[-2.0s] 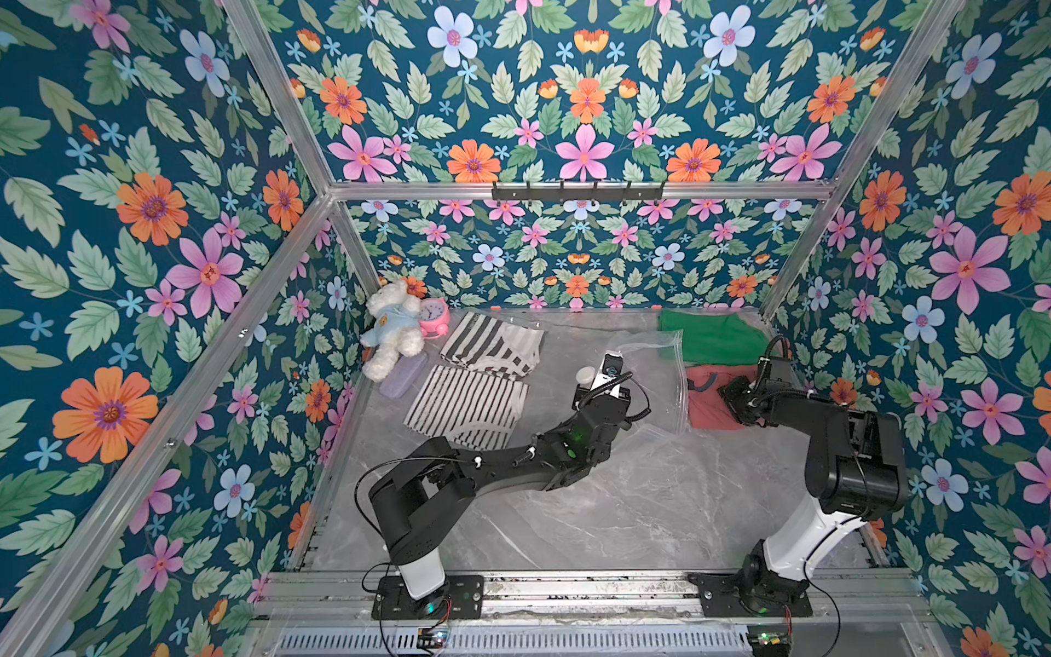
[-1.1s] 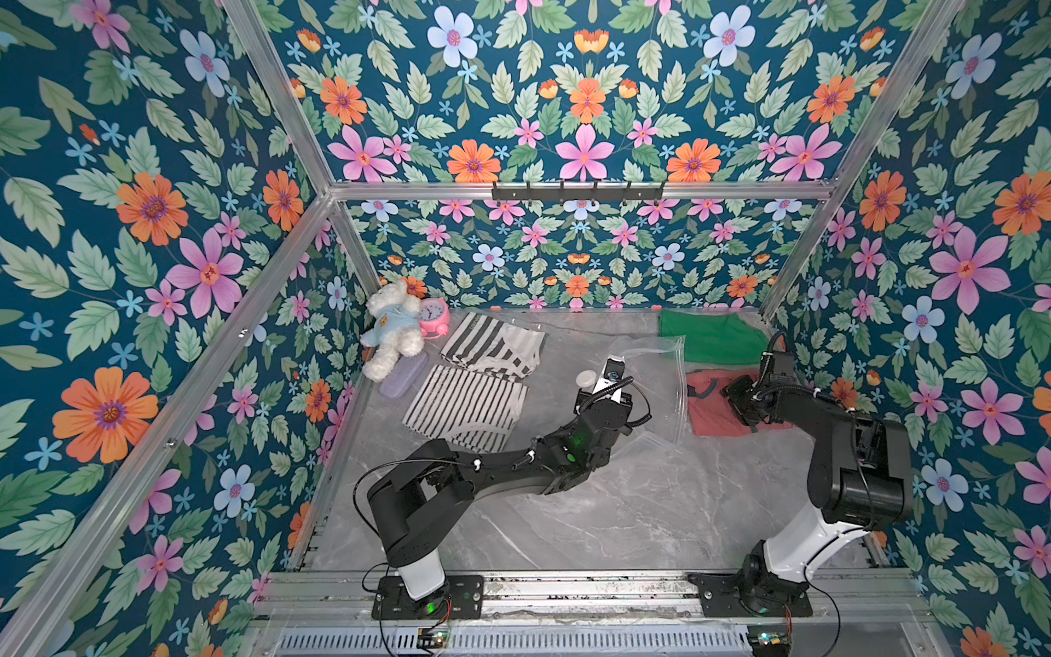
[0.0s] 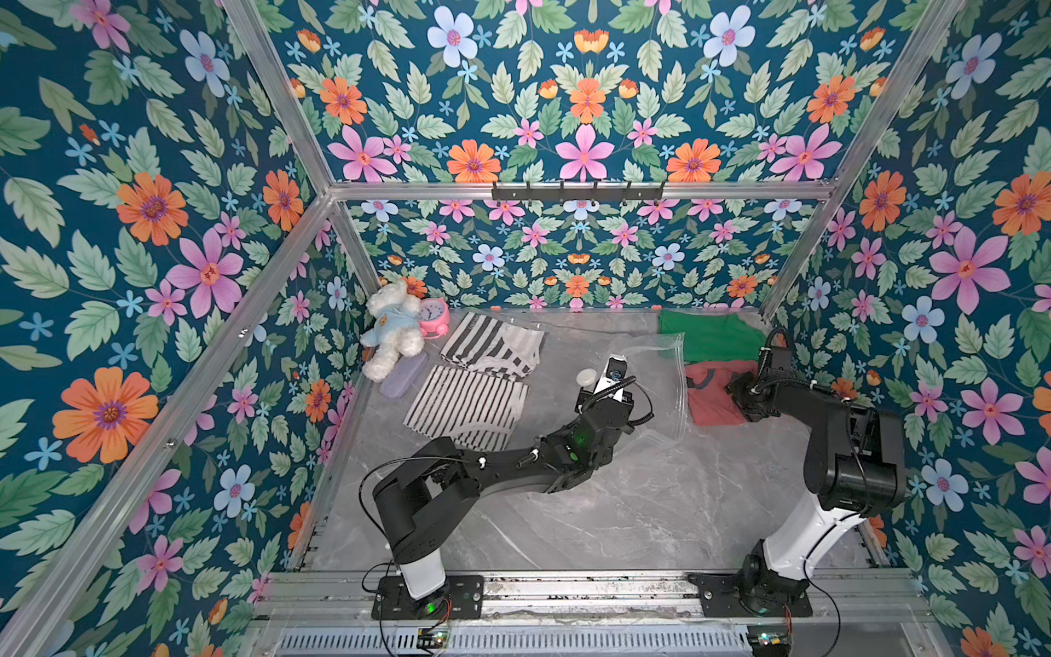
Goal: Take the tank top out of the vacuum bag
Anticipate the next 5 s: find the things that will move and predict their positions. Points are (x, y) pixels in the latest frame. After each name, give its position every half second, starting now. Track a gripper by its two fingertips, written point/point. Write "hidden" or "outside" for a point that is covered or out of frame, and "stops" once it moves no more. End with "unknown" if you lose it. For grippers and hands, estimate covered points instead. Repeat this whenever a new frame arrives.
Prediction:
robot's left gripper: (608, 372)/(611, 372) (606, 372)/(609, 373) (606, 371)/(608, 371) (612, 370)/(612, 370) (617, 370)/(617, 370) (622, 372)/(623, 372) (630, 378)/(631, 379) (645, 377)/(646, 377) (641, 374)/(641, 375) (640, 378)/(641, 378) (650, 382)/(650, 382)
robot's right gripper: (728, 392)/(741, 410) (729, 387)/(739, 405) (722, 377)/(733, 396) (671, 382)/(681, 394) (620, 385)/(628, 392) (603, 383)/(611, 388) (582, 381)/(591, 386) (571, 382)/(580, 388) (571, 381)/(580, 388) (564, 376)/(572, 383) (547, 371)/(554, 378)

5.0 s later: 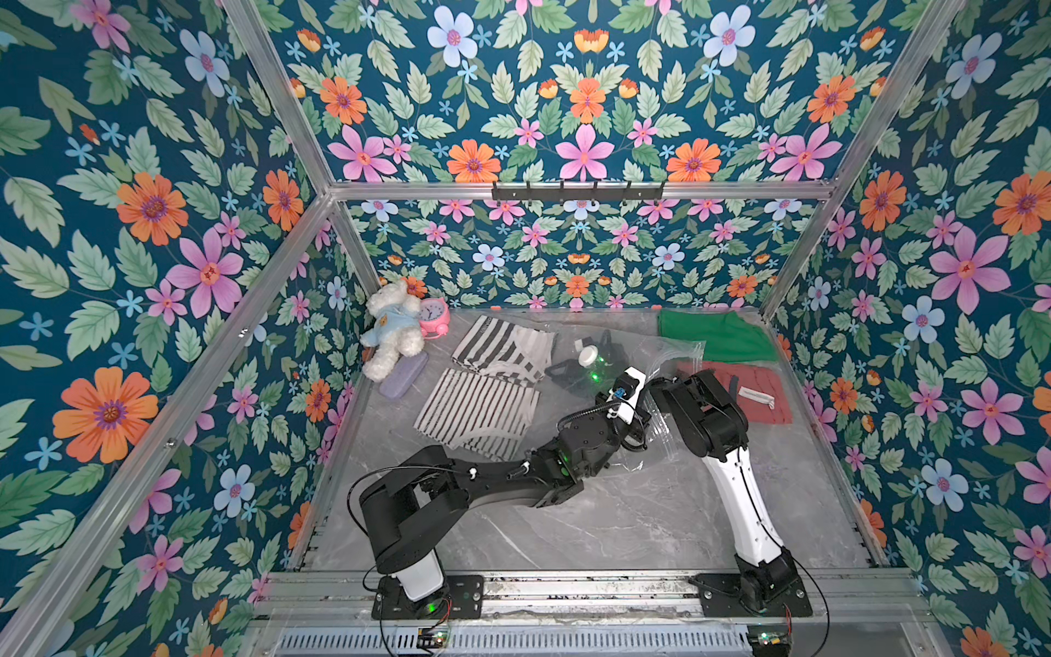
wide-striped black and white tank top: (504, 348) (502, 348) (498, 347) (503, 349) (521, 358) (541, 366) (550, 372) (560, 376) (582, 384) (593, 388) (591, 387)
robot's left gripper: (650, 382)/(650, 382) (650, 385)/(650, 386) (645, 384)/(646, 385) (639, 379)/(639, 380) (631, 379)/(631, 379) (625, 381)/(626, 381) (622, 380)/(623, 380) (614, 381)/(615, 381) stops
robot's right gripper: (547, 371)/(554, 378) (536, 360)/(543, 368) (531, 361)/(535, 365) (537, 369)/(537, 369) (557, 376)/(557, 377) (577, 372)/(578, 372) (591, 378)/(592, 378) (603, 389)/(603, 390) (623, 405)/(623, 405) (636, 403)/(649, 415) (633, 407)/(649, 419)

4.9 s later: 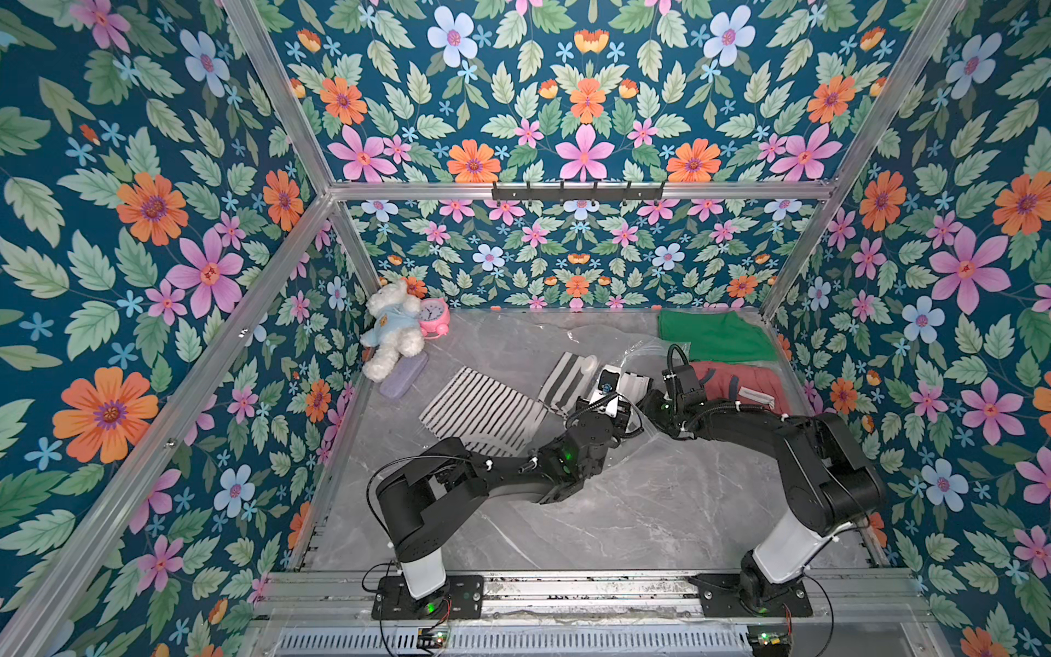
wide-striped black and white tank top: (593, 388) (584, 386) (575, 384) (570, 383) (578, 386) (595, 391) (612, 395) (630, 398) (651, 403) (670, 413) (685, 425)
robot's right gripper: (636, 407)/(652, 419) (623, 400)/(637, 411) (612, 393)/(623, 403) (614, 399)/(615, 400) (612, 395)/(613, 397) (632, 404)/(633, 405) (647, 399)/(648, 401) (666, 399)/(668, 400) (682, 398)/(684, 400) (703, 407)/(705, 409) (724, 424)/(725, 426)

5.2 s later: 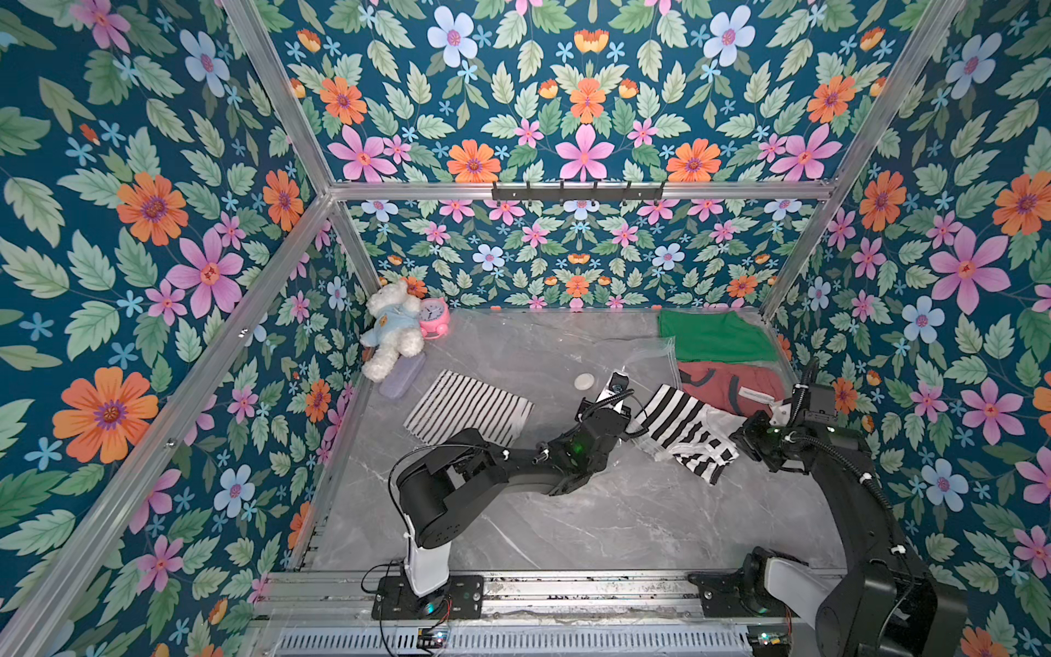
wide-striped black and white tank top: (691, 430) (705, 437) (721, 442) (728, 447) (728, 448) (728, 449) (734, 453) (747, 462) stops
robot's right gripper: (730, 437)/(732, 439) (748, 451)/(750, 453) (774, 454)/(776, 456) (758, 422)/(773, 438) (695, 436)/(702, 445) (690, 446)/(696, 454) (708, 462)/(712, 470) (733, 459)/(741, 473) (740, 448)/(758, 466) (726, 455)/(744, 471) (732, 456)/(749, 473)

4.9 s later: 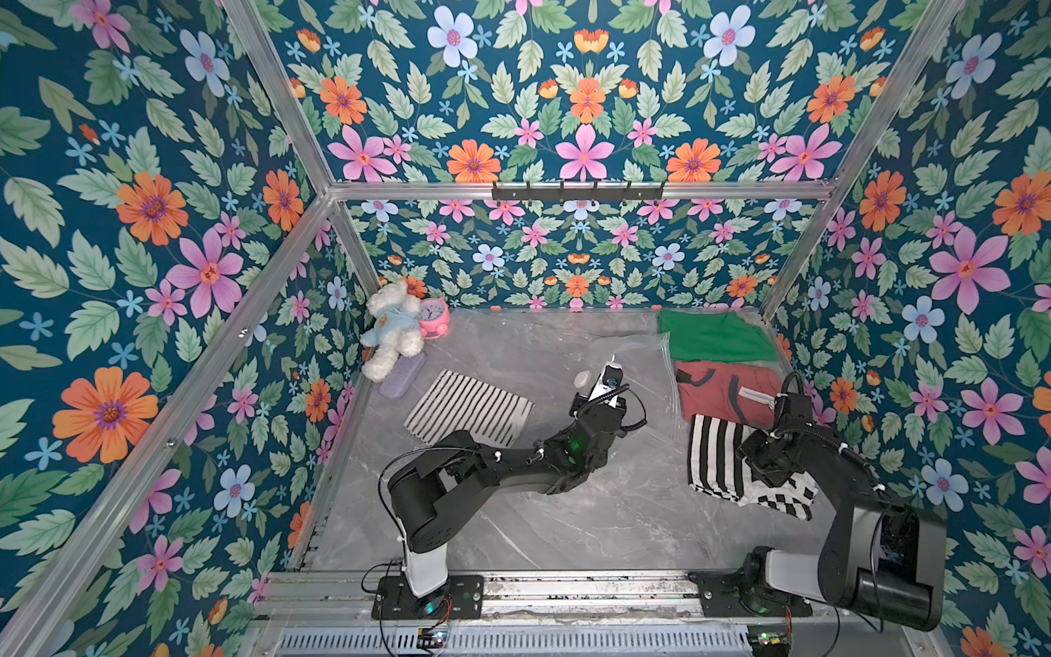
robot's left gripper: (601, 377)/(601, 377) (598, 378)/(599, 378) (600, 376)/(601, 376) (597, 375)/(598, 375) (596, 371)/(596, 371) (593, 370)/(593, 370) (593, 371)/(593, 371) (593, 371)/(593, 371) (598, 369)/(599, 369) (615, 368)/(615, 368) (624, 369)/(625, 370)
robot's right gripper: (737, 457)/(754, 475) (696, 447)/(707, 458) (697, 464)/(706, 476) (724, 462)/(735, 477) (742, 454)/(756, 471) (725, 453)/(737, 468) (723, 451)/(735, 465) (724, 454)/(736, 468) (678, 398)/(685, 403) (614, 403)/(618, 404) (588, 412)/(593, 413)

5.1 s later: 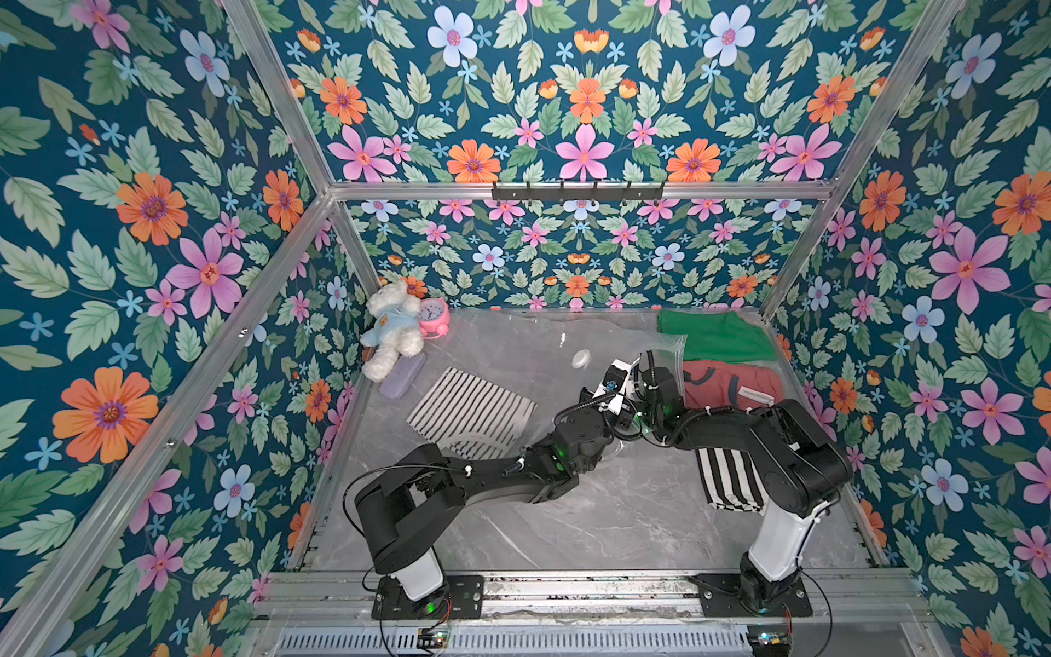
robot's left gripper: (626, 371)/(627, 372) (639, 378)/(640, 378) (650, 383)/(650, 383) (651, 383)/(651, 383) (647, 380)/(648, 380) (645, 377)/(645, 378) (641, 383)/(641, 383) (640, 376)/(641, 377) (640, 374)/(640, 374) (638, 378)/(638, 378) (630, 392)/(630, 392)
robot's right gripper: (585, 413)/(590, 414) (561, 408)/(566, 410) (538, 411)/(543, 414) (531, 413)/(538, 418) (531, 408)/(540, 412) (521, 404)/(527, 408) (520, 401)/(524, 405) (514, 398)/(520, 403) (513, 398)/(515, 400) (517, 406)/(518, 406) (545, 397)/(546, 397)

